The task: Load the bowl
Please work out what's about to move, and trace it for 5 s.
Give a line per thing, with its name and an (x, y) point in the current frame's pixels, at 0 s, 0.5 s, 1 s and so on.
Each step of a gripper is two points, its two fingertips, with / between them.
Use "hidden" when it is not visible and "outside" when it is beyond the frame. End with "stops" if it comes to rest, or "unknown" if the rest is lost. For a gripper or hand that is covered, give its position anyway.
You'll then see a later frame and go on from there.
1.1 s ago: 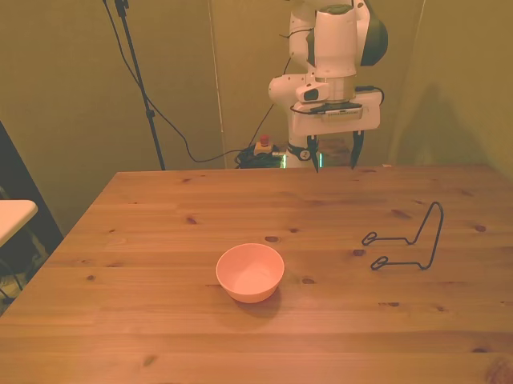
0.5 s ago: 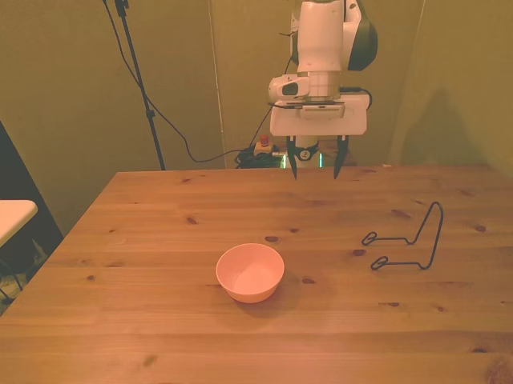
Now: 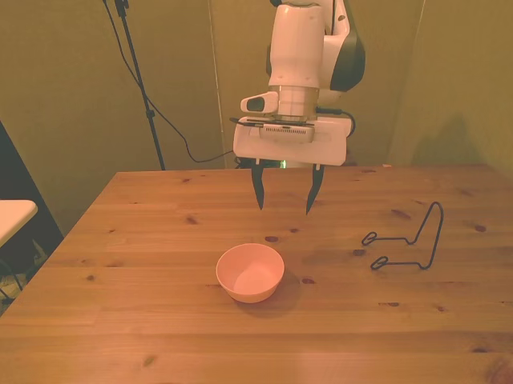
pink plastic bowl: (250, 273) (250, 273) (250, 273) (250, 273) (251, 270) (286, 254) (344, 231) (402, 207) (406, 213) (409, 220) (407, 228)
gripper: (263, 204)/(304, 209) (262, 246)/(303, 255) (259, 268)/(300, 278) (266, 272)/(296, 279) (274, 275)/(285, 278) (289, 269)/(290, 269) (364, 201)/(364, 201) (424, 189)/(424, 189) (422, 196)/(422, 196) (426, 199)/(426, 199) (423, 208)/(423, 208)

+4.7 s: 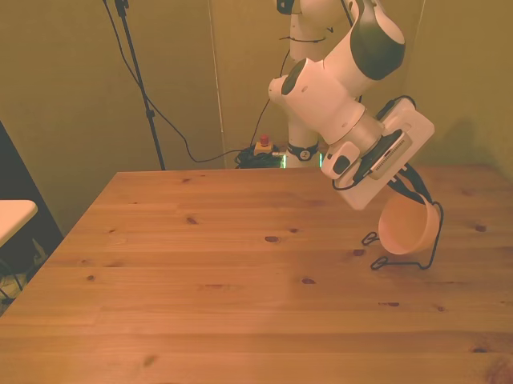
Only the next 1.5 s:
gripper: (425, 203)/(425, 203) (423, 210)/(423, 210) (422, 212)/(426, 208) (391, 204)/(409, 188)

